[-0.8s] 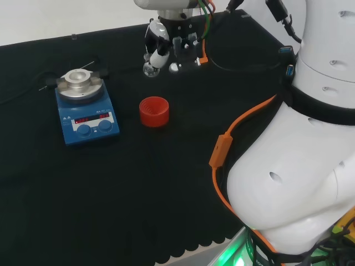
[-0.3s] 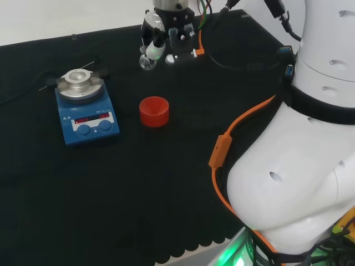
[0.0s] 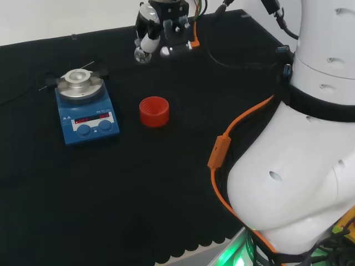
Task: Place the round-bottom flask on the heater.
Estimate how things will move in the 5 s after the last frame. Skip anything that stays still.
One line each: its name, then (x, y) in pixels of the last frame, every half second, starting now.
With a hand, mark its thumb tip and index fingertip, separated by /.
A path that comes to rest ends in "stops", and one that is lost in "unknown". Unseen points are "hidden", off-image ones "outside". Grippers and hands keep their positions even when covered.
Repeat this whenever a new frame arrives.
clear glass round-bottom flask: (142, 53) (128, 43) (112, 41) (98, 45) (89, 51) (85, 57) (81, 60) (77, 64) (77, 68) (77, 71) (77, 71)
five-fingered robot hand: (141, 49)/(139, 40) (127, 39)/(125, 30) (111, 35)/(109, 26) (98, 39)/(95, 31) (89, 45)/(86, 37) (84, 51)/(81, 42) (80, 54)/(76, 46) (76, 58)/(72, 50) (76, 62)/(72, 53) (76, 66)/(72, 57) (76, 65)/(71, 57)

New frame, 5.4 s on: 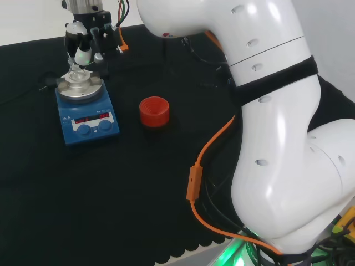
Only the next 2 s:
five-fingered robot hand: (75, 65)/(71, 57) (77, 65)/(72, 56) (78, 64)/(73, 56) (78, 62)/(71, 50) (80, 59)/(71, 42)

